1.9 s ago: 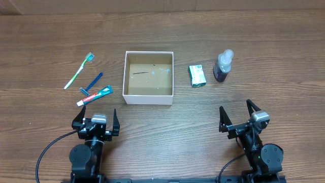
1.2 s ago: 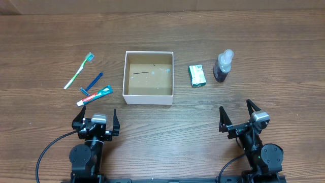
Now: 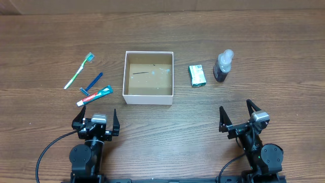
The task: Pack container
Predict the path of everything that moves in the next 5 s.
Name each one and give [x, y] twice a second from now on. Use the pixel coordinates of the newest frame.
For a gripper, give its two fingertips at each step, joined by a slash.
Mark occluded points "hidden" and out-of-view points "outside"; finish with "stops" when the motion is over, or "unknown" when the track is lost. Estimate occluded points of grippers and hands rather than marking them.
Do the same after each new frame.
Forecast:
dark bottle with clear cap: [223, 66] [223, 66] [223, 66] [223, 66] [223, 66] [223, 66] [216, 59] [207, 50] [195, 45] [170, 54] [145, 63]
robot's right gripper: [221, 107]/[246, 101] [220, 108]/[244, 102] [224, 80]/[251, 76] [215, 50]/[238, 50] [217, 59]/[236, 60] [217, 52]/[235, 53] [223, 53]/[228, 53] [226, 47]/[231, 48] [190, 31]/[195, 31] [148, 38]/[153, 38] [147, 47]/[151, 47]

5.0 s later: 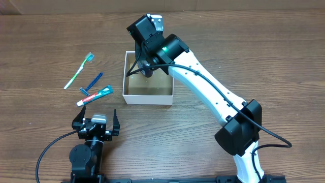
dark bottle with clear cap: [145, 63] [141, 64] [137, 66] [135, 67] stops
green and white soap packet: hidden [197, 76] [197, 76] [197, 76] [197, 76] [197, 76] [197, 76] [197, 76] [197, 76] [198, 76] [201, 69]
robot's right gripper: [147, 47]/[151, 47] [142, 49]/[147, 49] [138, 54]/[143, 55] [135, 54]/[142, 55] [127, 56]/[138, 57] [125, 45]/[142, 44] [201, 43]/[221, 46] [193, 73]/[211, 73] [189, 81]/[207, 78] [192, 79]/[204, 77] [196, 81]/[207, 79]

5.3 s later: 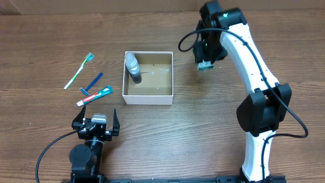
green and white soap packet: [204, 58] [161, 58] [159, 61] [157, 64] [155, 68] [154, 72] stops
robot's left gripper: [86, 107]/[114, 110] [86, 107]/[114, 110] [86, 107]/[114, 110] [86, 107]/[114, 110] [86, 107]/[114, 110] [86, 107]/[114, 110] [86, 107]/[114, 110] [86, 107]/[114, 110] [92, 104]/[122, 113] [94, 90]/[123, 97] [68, 81]/[100, 78]
robot's right gripper: [197, 61]/[209, 59] [157, 61]/[167, 54] [150, 72]/[157, 64] [157, 69]/[163, 61] [153, 70]/[161, 61] [154, 74]/[163, 63] [200, 16]/[229, 19] [244, 34]/[269, 46] [253, 35]/[278, 46] stops

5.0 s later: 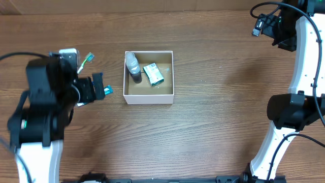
Colgate toothpaste tube: [95, 96] [95, 96] [95, 96] [95, 96] [95, 96] [95, 96] [96, 96] [96, 95] [95, 95] [89, 74] [147, 52]
robot's left gripper: [68, 81]/[100, 78] [65, 91]/[88, 79] [68, 85]/[90, 76] [84, 90]/[107, 86] [87, 94]/[107, 94] [92, 104]/[107, 103] [94, 100]/[105, 98] [94, 100]/[104, 97] [96, 98]/[98, 97] [91, 76]/[93, 76] [144, 52]/[147, 54]

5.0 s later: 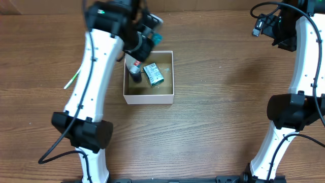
Colgate toothpaste tube: [147, 52] [165, 83] stops
blue razor: hidden [90, 83] [90, 83] [90, 83] [90, 83] [90, 83] [90, 83] [92, 85] [99, 91] [102, 88] [104, 75]
robot's left gripper: [144, 52]/[147, 54] [150, 70]/[152, 72] [138, 45]/[148, 54] [64, 52]/[89, 51] [79, 72]/[101, 70] [89, 76]/[110, 78] [90, 71]/[110, 77] [93, 79]/[111, 84] [101, 87]/[104, 88] [106, 88]/[107, 88] [98, 65]/[99, 65]

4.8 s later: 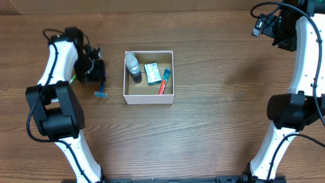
blue razor: [102, 83] [106, 64] [131, 60] [145, 73] [146, 83] [147, 90] stops
robot's left gripper: [103, 79]/[104, 79] [96, 51]/[97, 51] [136, 53]/[137, 54] [149, 68]/[150, 69] [150, 76]/[151, 78] [151, 75]/[158, 85] [106, 36]/[131, 46] [66, 58]/[89, 56] [67, 61]/[89, 60] [72, 75]/[93, 73] [79, 78]/[90, 76]

